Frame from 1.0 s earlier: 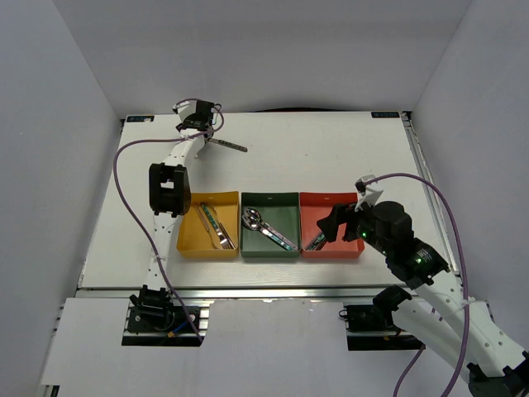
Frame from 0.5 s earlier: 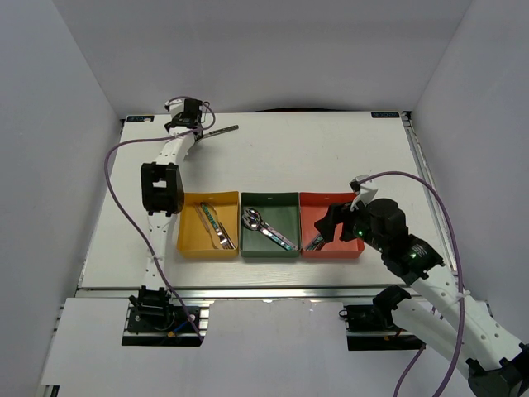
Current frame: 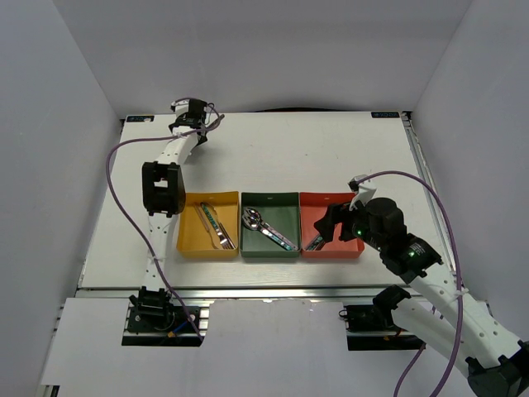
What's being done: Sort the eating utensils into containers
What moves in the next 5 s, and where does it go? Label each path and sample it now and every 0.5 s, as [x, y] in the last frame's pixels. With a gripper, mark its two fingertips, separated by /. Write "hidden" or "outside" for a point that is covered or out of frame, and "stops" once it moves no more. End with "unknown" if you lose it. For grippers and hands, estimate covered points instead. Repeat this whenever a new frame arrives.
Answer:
dark-handled metal spoon: [203, 135] [197, 144] [191, 151] [193, 149] [192, 141] [190, 126] [210, 142] [260, 216] [274, 228] [278, 226] [279, 226]
robot's left gripper: [180, 149]/[194, 143] [177, 155]/[190, 150] [154, 169]/[171, 162] [181, 136]/[202, 134] [199, 143]/[200, 143] [189, 141]/[189, 141] [198, 113]/[198, 113] [253, 199]/[253, 199] [262, 209]/[263, 209] [257, 210]/[274, 198] [170, 199]/[198, 183]
robot's right gripper: [315, 223]/[338, 216] [315, 224]/[338, 216] [314, 224]/[336, 217] [313, 225]/[335, 218] [316, 226]/[339, 219] [317, 226]/[340, 219] [323, 222]/[346, 217] [334, 212]/[359, 208] [333, 218]/[357, 214] [334, 219]/[359, 215] [363, 209]/[394, 208]

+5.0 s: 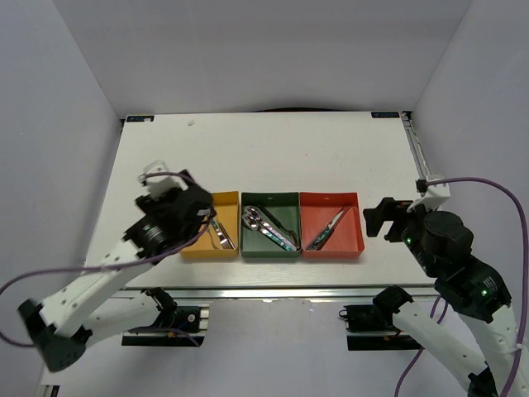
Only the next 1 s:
robot's left gripper: [162, 201]/[189, 185] [92, 221]/[122, 199] [68, 231]/[99, 207]
robot's right gripper: [365, 209]/[396, 208] [376, 216]/[408, 216] [381, 217]/[414, 217]

